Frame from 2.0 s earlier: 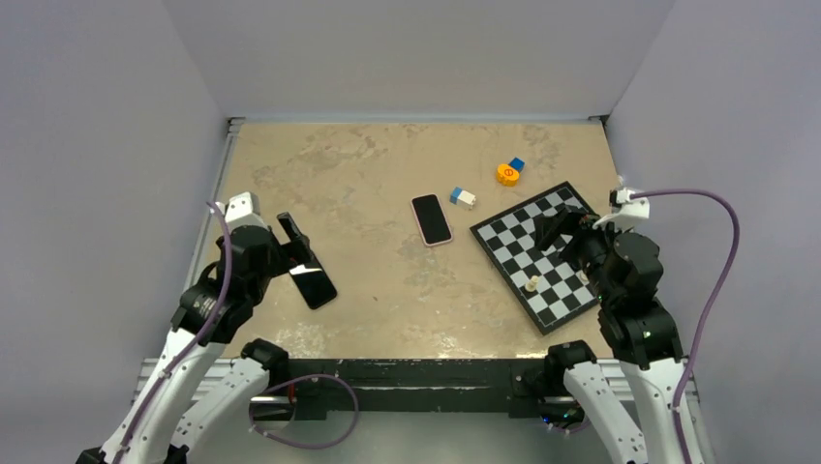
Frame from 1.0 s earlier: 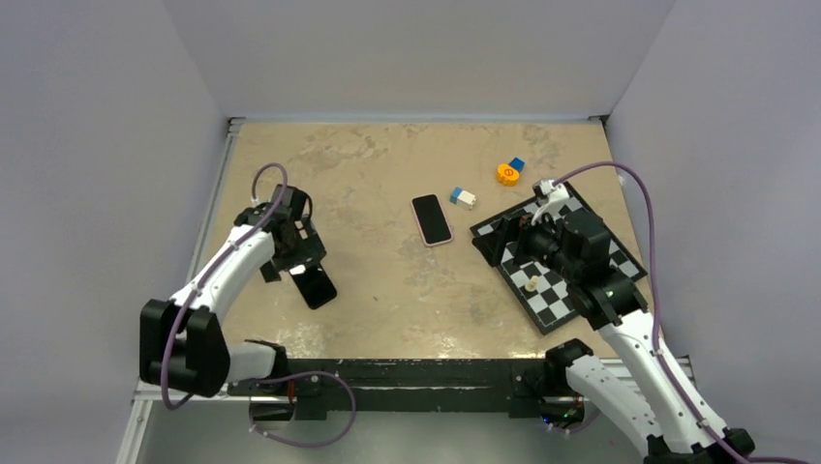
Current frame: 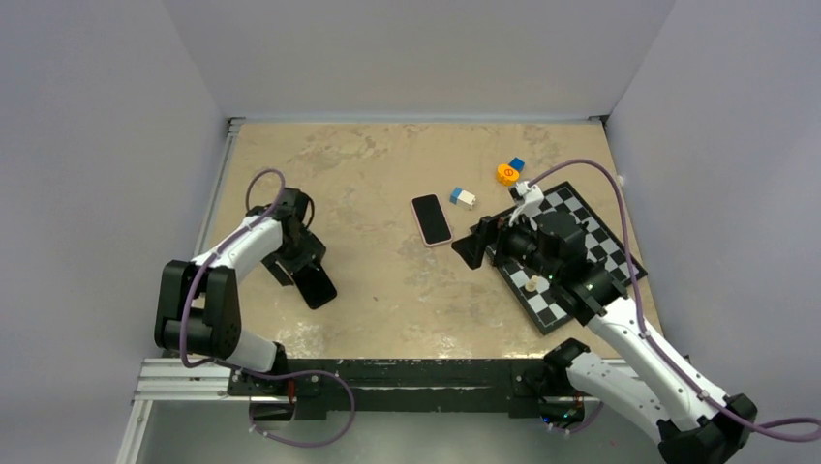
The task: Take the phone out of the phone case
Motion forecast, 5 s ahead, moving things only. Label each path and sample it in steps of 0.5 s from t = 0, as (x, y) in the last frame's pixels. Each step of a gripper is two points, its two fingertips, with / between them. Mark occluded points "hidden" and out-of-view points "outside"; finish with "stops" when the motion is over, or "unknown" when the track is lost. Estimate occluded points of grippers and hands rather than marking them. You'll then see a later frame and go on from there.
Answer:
black phone: (312, 282) (312, 282) (320, 281) (336, 278) (340, 277) (353, 281) (379, 284) (392, 268) (410, 239) (410, 230) (408, 231)
black phone case: (312, 282) (312, 282) (320, 281) (336, 278) (340, 277) (353, 281) (379, 284) (392, 268) (410, 239) (410, 230) (408, 231)
robot's left gripper: (293, 283)/(317, 262) (300, 294)/(324, 268) (307, 293)/(327, 268) (326, 289)/(352, 265) (328, 286)/(349, 270) (344, 288)/(364, 269) (374, 292)/(391, 270) (378, 282)/(395, 260) (355, 248)/(379, 234) (383, 233)/(397, 230) (406, 217)/(406, 217)
robot's right gripper: (453, 244)/(482, 233) (424, 261)/(453, 247) (425, 259)/(455, 245) (429, 256)/(460, 244) (425, 261)/(456, 248) (408, 272)/(437, 260) (386, 286)/(409, 277) (392, 286)/(394, 285) (412, 262)/(414, 262) (425, 253)/(426, 251) (416, 254)/(417, 253)

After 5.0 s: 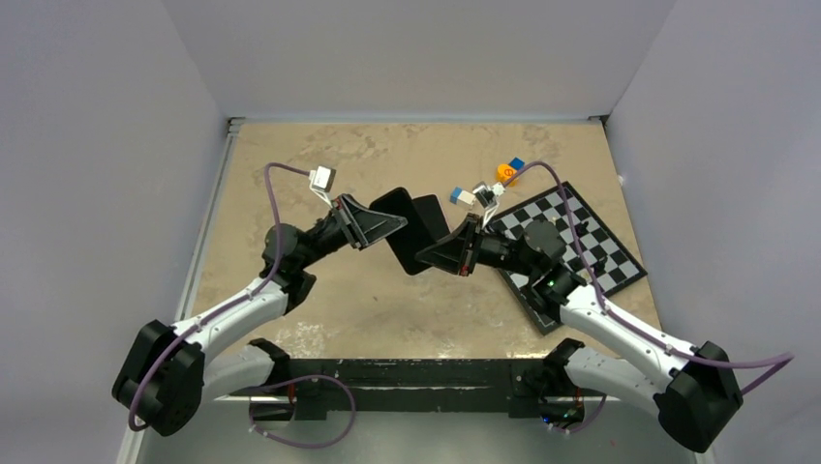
black phone: (408, 231) (403, 241) (399, 251) (398, 252) (391, 252) (387, 251) (386, 234) (379, 201) (381, 188) (379, 182) (376, 179)
black phone case: (408, 231) (403, 241) (399, 251) (398, 252) (391, 252) (387, 251) (386, 234) (379, 201) (381, 188) (379, 182) (376, 179)
robot's left gripper: (406, 217)/(406, 218) (406, 227)/(406, 228) (404, 238)/(404, 239) (405, 238)/(404, 240) (400, 239)/(398, 240) (402, 241)/(400, 241) (399, 220)/(398, 219) (385, 178)/(383, 177) (381, 167)/(379, 166) (379, 162)/(377, 162) (375, 159)/(373, 159)
robot's right gripper: (416, 255)/(416, 254) (418, 275)/(424, 252) (417, 294)/(414, 278) (407, 296)/(406, 294) (395, 300)/(394, 293) (386, 305)/(385, 298) (393, 283)/(394, 276) (386, 271)/(393, 253) (382, 242)/(391, 231) (373, 231)/(380, 222) (370, 226)/(375, 220)

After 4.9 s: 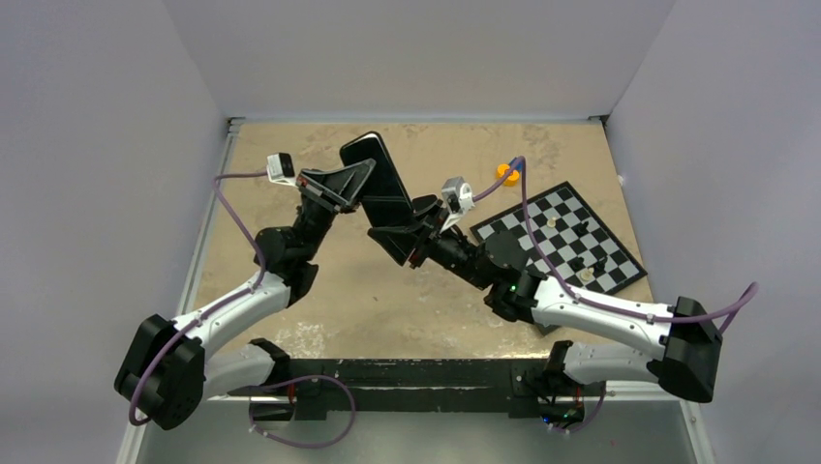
black phone: (377, 179) (373, 177) (367, 187) (380, 205) (387, 209) (388, 215) (385, 213) (382, 209) (378, 221) (384, 217) (384, 217)
black phone case: (377, 179) (373, 177) (367, 187) (380, 205) (387, 209) (388, 215) (385, 213) (382, 209) (378, 221) (384, 217) (384, 217)
robot's left gripper: (376, 160)/(374, 159) (372, 158)/(370, 158) (366, 170)/(363, 168) (383, 187)/(381, 187) (392, 187)/(390, 187) (395, 195)/(394, 195) (394, 197)/(392, 197) (391, 191)/(390, 191) (384, 198)/(383, 199) stops
robot's right gripper: (370, 228)/(376, 220) (369, 224)/(373, 220) (368, 228)/(372, 222) (386, 274)/(402, 245) (410, 271)/(415, 244) (403, 273)/(401, 248) (398, 266)/(398, 264) (395, 249)/(396, 246) (416, 257)/(424, 244) (407, 250)/(409, 246) (404, 248)/(407, 243)

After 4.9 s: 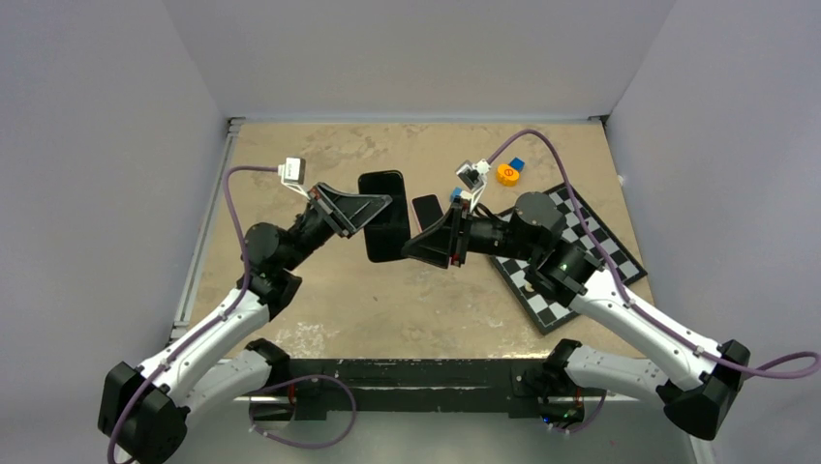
black phone: (385, 217) (381, 218) (377, 212) (370, 205) (373, 204) (382, 202) (397, 193) (401, 191) (401, 191) stops
black phone case: (385, 217) (381, 218) (377, 212) (370, 205) (373, 204) (382, 202) (397, 193) (401, 191) (401, 191) stops
robot's left gripper: (390, 196)/(390, 196) (386, 197)/(386, 197) (385, 191)/(385, 191) (377, 181)/(377, 182) (383, 182)/(382, 182) (379, 199)/(378, 201) (377, 235)/(379, 243) (388, 237)/(390, 249) (386, 230)/(388, 239) (384, 222)/(387, 234) (385, 217)/(388, 230)
robot's right gripper: (402, 248)/(406, 243) (405, 246)/(408, 241) (396, 243)/(399, 238) (388, 235)/(390, 231) (376, 232)/(380, 229) (381, 237)/(382, 237) (402, 218)/(402, 218) (401, 223)/(401, 223) (401, 222)/(401, 222) (400, 220)/(400, 220) (399, 215)/(399, 216)

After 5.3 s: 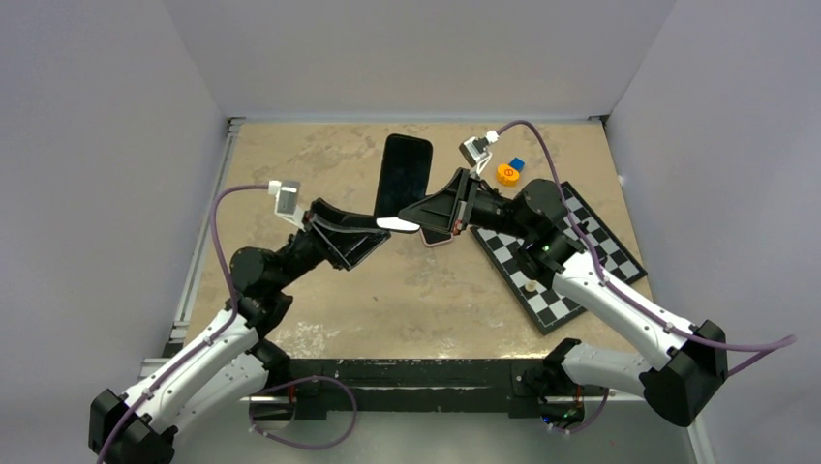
black phone: (403, 183) (404, 181) (408, 205) (413, 233) (413, 246) (403, 206) (391, 152) (399, 154) (404, 158) stops
black phone case: (403, 183) (404, 181) (380, 175) (351, 169) (327, 157) (319, 157) (319, 164) (318, 177) stops
robot's left gripper: (386, 218)/(388, 230) (388, 211)/(391, 219) (382, 206)/(384, 207) (339, 199)/(342, 198) (317, 164)/(320, 162) (306, 161)/(308, 159) (311, 168)/(316, 164) (291, 178)/(312, 157) (313, 197)/(338, 178) (327, 245)/(352, 236) (332, 251)/(355, 243)
robot's right gripper: (399, 214)/(399, 214) (399, 212)/(399, 212) (394, 225)/(395, 225) (409, 271)/(410, 271) (414, 273)/(415, 272) (399, 232)/(400, 232) (391, 170)/(392, 170) (398, 172)/(399, 172) (405, 174)/(406, 174) (412, 165)/(428, 166) (429, 179)/(455, 173)

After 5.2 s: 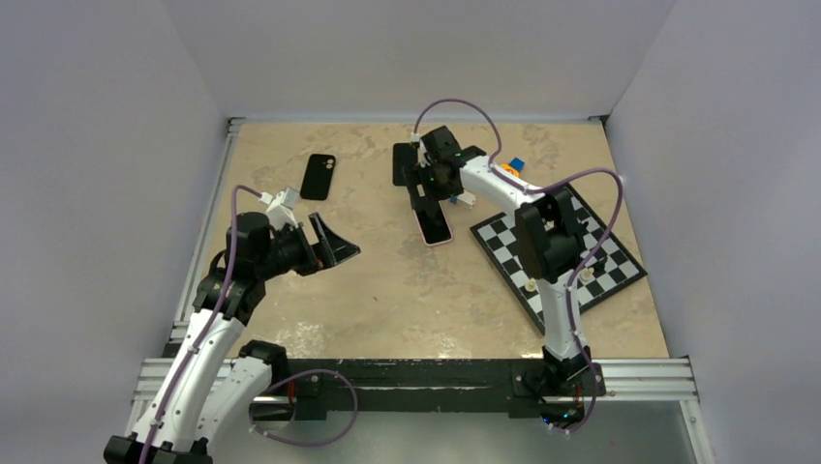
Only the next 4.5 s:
phone in pink case: (431, 219) (431, 219) (434, 231) (437, 250) (429, 259) (418, 264) (407, 268) (405, 272) (411, 276) (413, 282)
robot's left gripper: (335, 255)/(358, 247) (336, 255)/(359, 249) (341, 259)/(361, 251) (354, 266)/(369, 255) (377, 257)/(387, 248) (381, 249)/(391, 241) (379, 250)/(388, 244) (392, 251)/(394, 250) (405, 254)/(406, 254) (411, 255)/(411, 256)
robot's right gripper: (416, 206)/(443, 197) (417, 216)/(446, 207) (421, 225)/(445, 217) (422, 247)/(445, 238) (400, 257)/(420, 245) (389, 262)/(409, 250) (381, 262)/(401, 248) (387, 267)/(407, 253) (414, 287)/(427, 270) (412, 293)/(414, 282)

